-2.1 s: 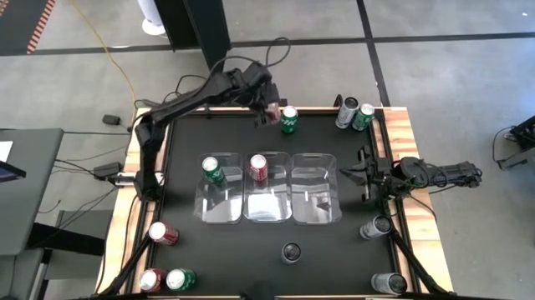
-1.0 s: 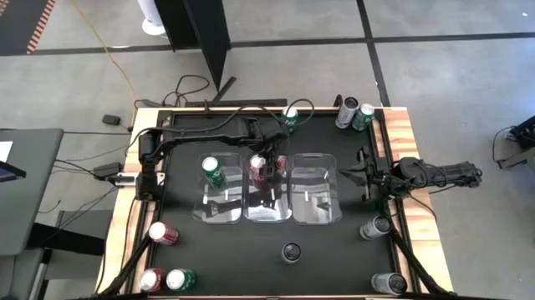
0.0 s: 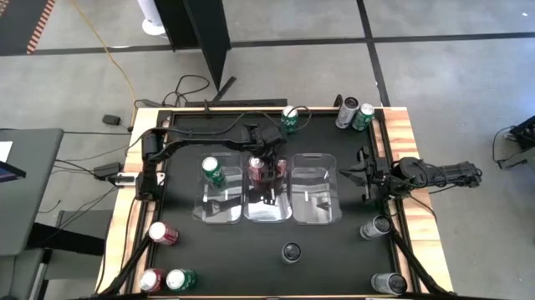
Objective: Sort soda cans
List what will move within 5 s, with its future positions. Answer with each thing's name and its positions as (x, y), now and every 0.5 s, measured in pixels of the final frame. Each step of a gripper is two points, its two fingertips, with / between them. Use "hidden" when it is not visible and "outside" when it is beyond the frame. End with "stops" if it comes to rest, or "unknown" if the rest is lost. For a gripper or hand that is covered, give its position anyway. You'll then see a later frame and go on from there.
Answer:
left gripper: (278, 157)/(278, 174) (279, 159)/(278, 176) (279, 157)/(278, 178) (280, 152)/(278, 176) (279, 139)/(280, 163) (274, 100)/(287, 117) (280, 103)/(293, 118) (281, 105)/(293, 119) (282, 106)/(293, 121) stops

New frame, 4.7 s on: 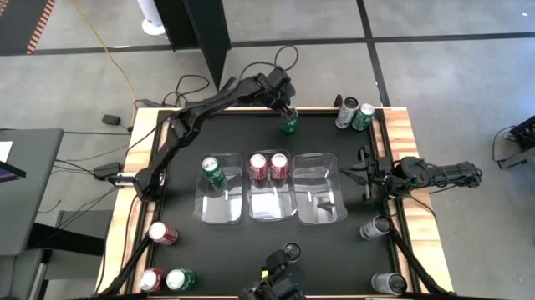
green soda can: (289, 120) (289, 120) (289, 120) (289, 120) (289, 123) (287, 118) (266, 117) (241, 149) (229, 169) stops
left gripper: (282, 108)/(293, 122) (282, 111)/(293, 124) (283, 112)/(294, 125) (283, 113)/(294, 126) (283, 115)/(294, 129) (282, 111)/(292, 125) (263, 110)/(271, 125) (241, 141)/(244, 157) (230, 161)/(231, 177) stops
right gripper: (340, 172)/(340, 169) (340, 172)/(340, 169) (340, 172)/(340, 169) (340, 172)/(340, 169) (340, 172)/(340, 169) (340, 172)/(340, 169) (340, 172)/(340, 170) (337, 176)/(337, 173) (336, 182)/(336, 180) stops

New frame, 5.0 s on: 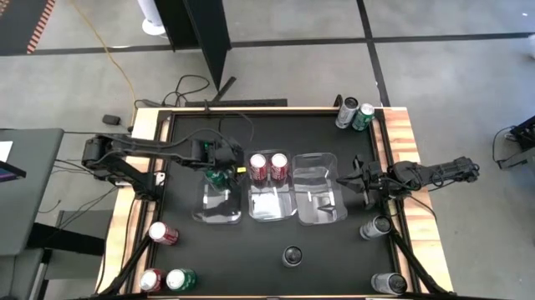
left gripper: (228, 163)/(229, 178) (228, 163)/(229, 179) (229, 162)/(230, 179) (232, 154)/(234, 177) (244, 145)/(247, 167) (259, 152)/(263, 167) (260, 157)/(261, 163) (255, 163)/(255, 166) (254, 167)/(254, 170) stops
right gripper: (336, 182)/(336, 179) (336, 182)/(336, 179) (336, 182)/(336, 179) (336, 182)/(336, 179) (337, 180)/(337, 177) (341, 169)/(341, 166) (362, 131)/(368, 125) (352, 132)/(367, 104) (341, 116)/(359, 100) (338, 114)/(357, 100) (337, 114)/(356, 101)

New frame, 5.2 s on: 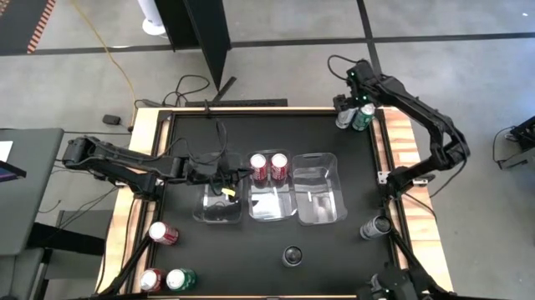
silver soda can: (347, 112) (347, 112) (347, 112) (341, 115) (329, 128) (313, 158) (305, 164) stops
right gripper: (337, 114)/(356, 102) (336, 115)/(355, 104) (338, 116)/(354, 106) (334, 117)/(348, 107) (326, 133)/(336, 120) (315, 165)/(317, 149) (305, 171)/(306, 155) (301, 172)/(301, 155) (299, 173)/(299, 155) (300, 175)/(300, 153) (313, 186)/(312, 160)

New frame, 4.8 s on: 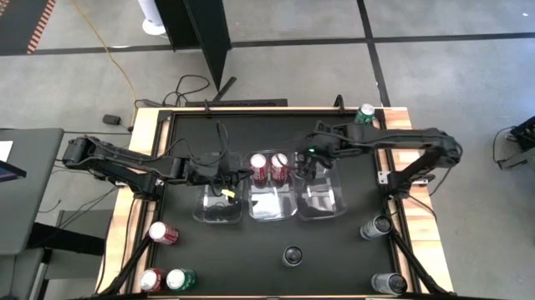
silver soda can: (375, 227) (375, 227) (375, 227) (375, 227) (375, 227) (375, 227) (375, 227) (376, 228) (375, 228) (365, 212) (341, 183)
right gripper: (300, 176)/(302, 151) (332, 201)/(329, 173) (370, 236)/(363, 207) (385, 244)/(374, 218) (380, 240)/(372, 215) (376, 241)/(369, 216) (374, 241)/(367, 220) (373, 239)/(364, 222) (372, 238)/(364, 219) (369, 220)/(362, 202) (342, 192)/(340, 174)

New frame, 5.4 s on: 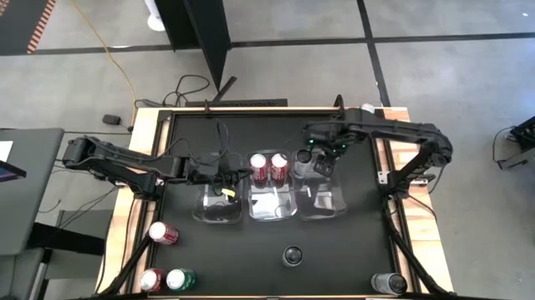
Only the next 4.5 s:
right gripper: (321, 170)/(322, 152) (319, 171)/(321, 154) (318, 171)/(320, 154) (318, 171)/(320, 153) (317, 173)/(321, 152) (317, 173)/(322, 149) (326, 173)/(330, 153) (340, 176)/(343, 161) (350, 173)/(350, 165) (346, 169)/(346, 163)

